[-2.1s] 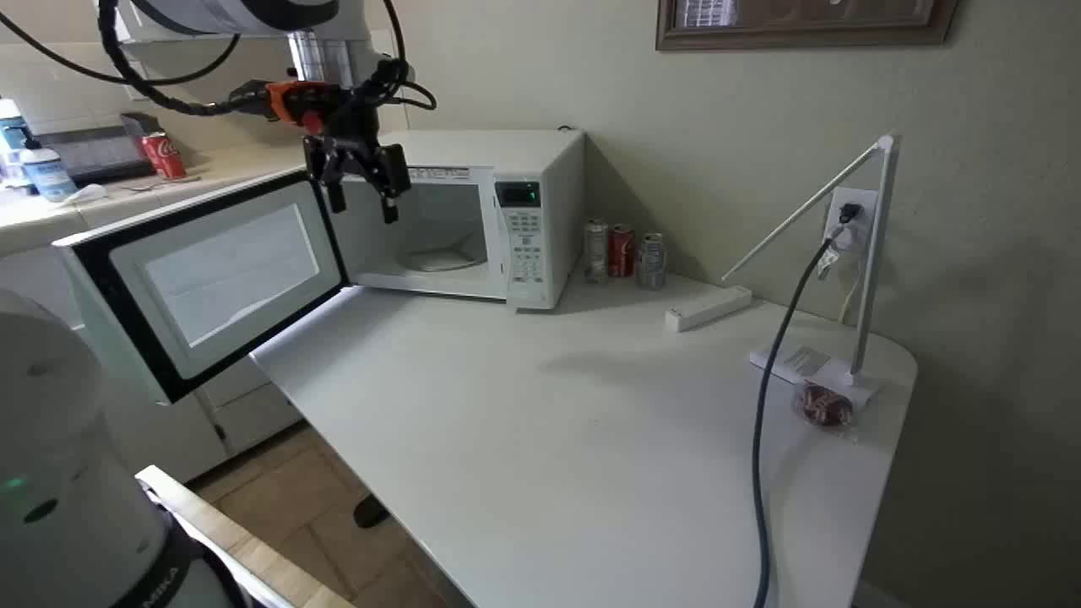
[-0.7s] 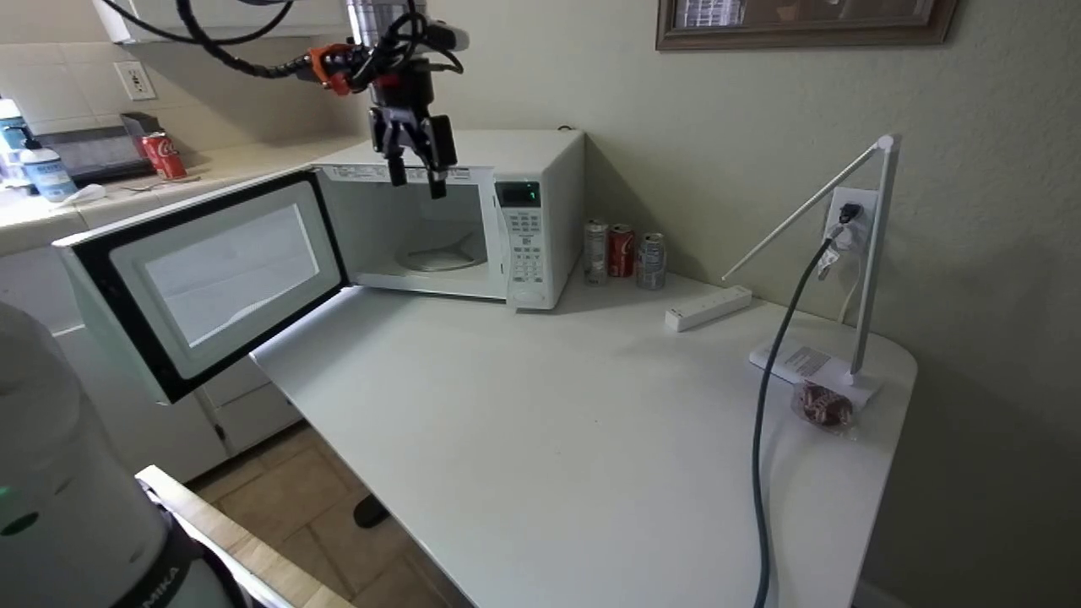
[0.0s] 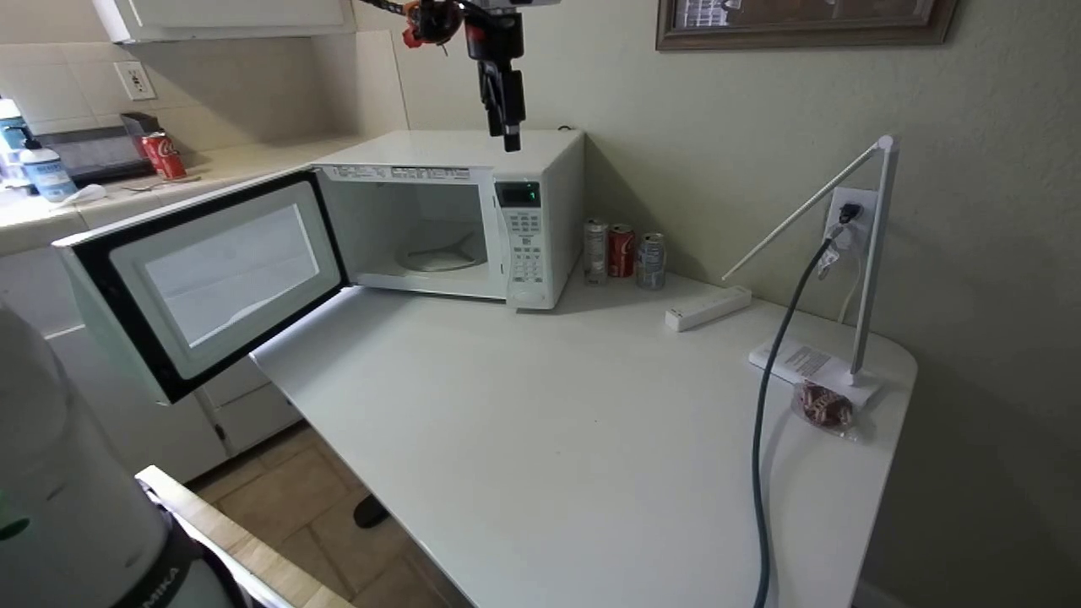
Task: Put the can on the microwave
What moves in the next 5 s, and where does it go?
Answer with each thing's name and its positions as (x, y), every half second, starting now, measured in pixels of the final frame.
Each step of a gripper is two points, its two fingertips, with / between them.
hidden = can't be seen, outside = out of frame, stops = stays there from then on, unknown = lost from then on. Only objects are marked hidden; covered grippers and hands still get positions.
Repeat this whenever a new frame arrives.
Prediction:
gripper: (515, 150)/(499, 137) (546, 141)/(531, 123) (546, 140)/(531, 122) (571, 146)/(563, 128) (583, 172)/(577, 150) (589, 202)/(587, 179) (591, 205)/(589, 181) (590, 210)/(588, 186) (589, 227)/(589, 203) (594, 236)/(595, 210) (597, 243)/(599, 215)

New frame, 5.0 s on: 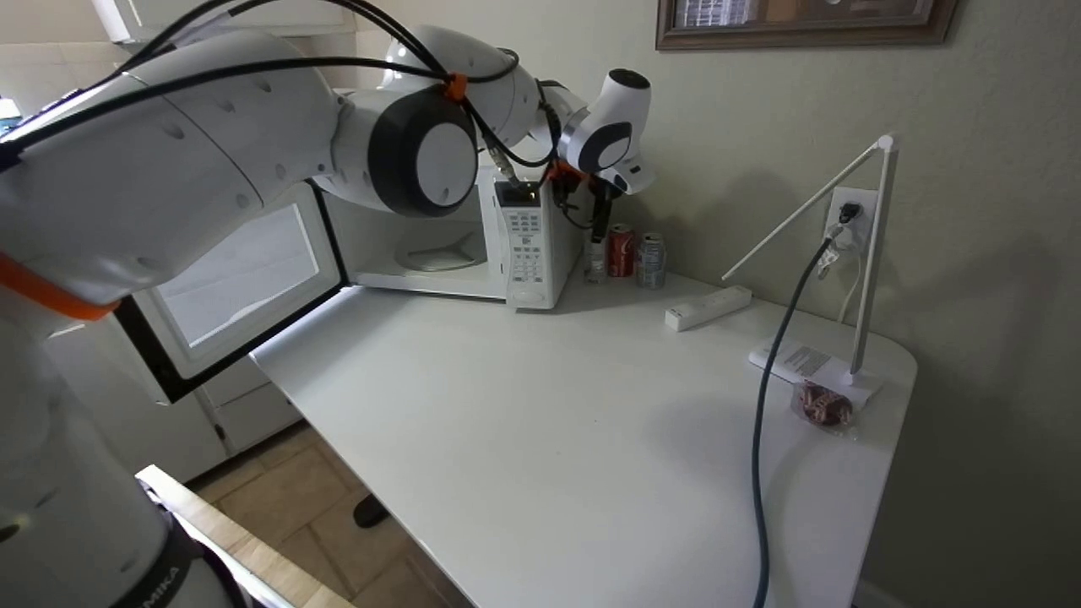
tall slim silver can: (595, 252) (595, 252) (595, 252) (594, 253) (592, 256) (592, 258) (593, 258) (590, 253) (586, 243) (580, 205) (586, 157)
gripper: (597, 243)/(599, 215) (599, 245)/(601, 216) (596, 248)/(599, 220) (591, 253)/(594, 226) (588, 257)/(591, 233) (588, 256)/(592, 232) (589, 249)/(591, 232) (590, 247)/(592, 232) (583, 233)/(583, 219) (577, 182)/(574, 173) (584, 134)/(579, 127)

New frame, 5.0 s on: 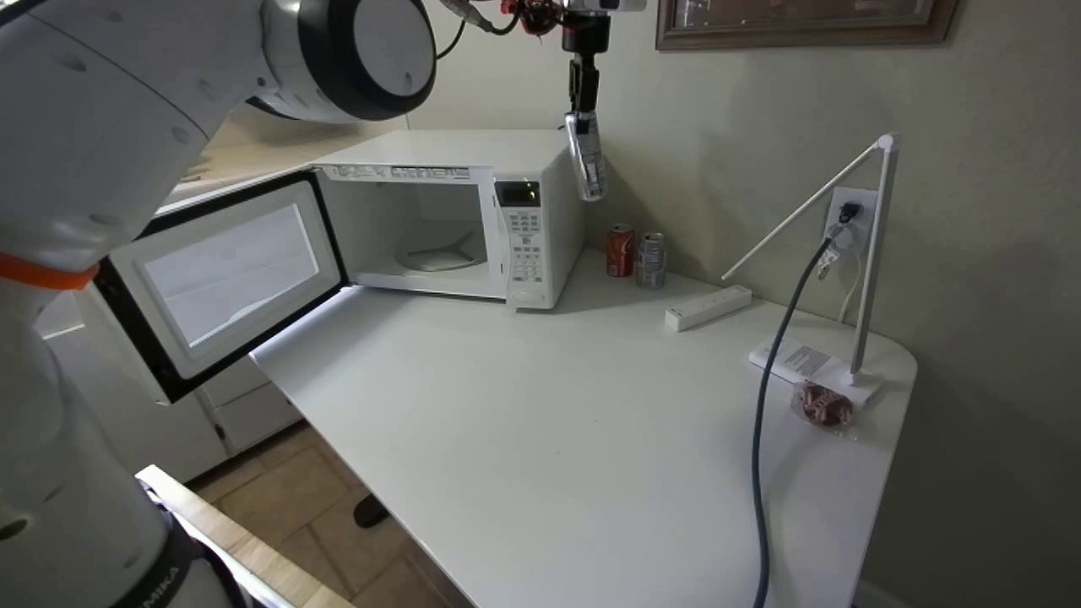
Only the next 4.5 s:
tall slim silver can: (586, 157) (564, 103) (535, 98) (514, 100) (512, 112) stops
gripper: (584, 134)/(579, 127) (560, 79)/(555, 72) (527, 69)/(524, 60) (508, 77)/(508, 67) (508, 91)/(509, 82) (508, 93)/(510, 81) (504, 90)/(505, 76) (479, 64)/(467, 46) (466, 29)/(436, 14) outside

